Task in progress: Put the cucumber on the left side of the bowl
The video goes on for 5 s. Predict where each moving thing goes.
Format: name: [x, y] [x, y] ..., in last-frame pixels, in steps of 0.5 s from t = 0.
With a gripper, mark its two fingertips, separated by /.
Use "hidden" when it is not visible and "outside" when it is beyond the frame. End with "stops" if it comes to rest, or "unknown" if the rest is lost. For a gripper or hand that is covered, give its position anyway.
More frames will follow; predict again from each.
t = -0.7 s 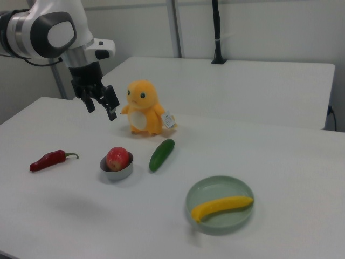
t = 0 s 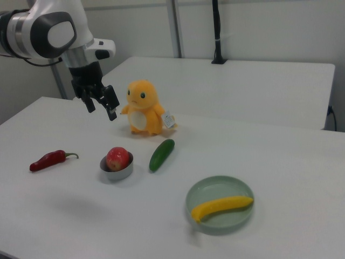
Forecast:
green cucumber: [162, 155] [162, 155] [162, 155] [162, 155] [162, 155] [162, 155] [162, 154] [164, 152] [165, 151] [139, 142] [114, 138]
gripper: [113, 119]/[94, 111] [113, 118]/[93, 111] [112, 121]/[94, 114] [141, 119]/[119, 114] [159, 134]/[137, 130] [170, 142]/[148, 141] [172, 152]/[151, 152] [171, 156]/[159, 157] [172, 153]/[160, 153] [160, 135]/[149, 134] [118, 139]/[109, 136]

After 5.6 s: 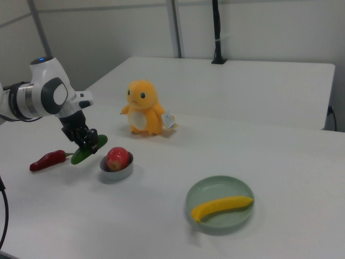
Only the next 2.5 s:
green cucumber: [89, 149] [90, 166] stops
gripper: [95, 152]/[85, 150] [98, 156]/[86, 153] [100, 149]/[83, 145] [108, 122]/[88, 119] [110, 109]/[89, 103] [112, 109]/[89, 104]

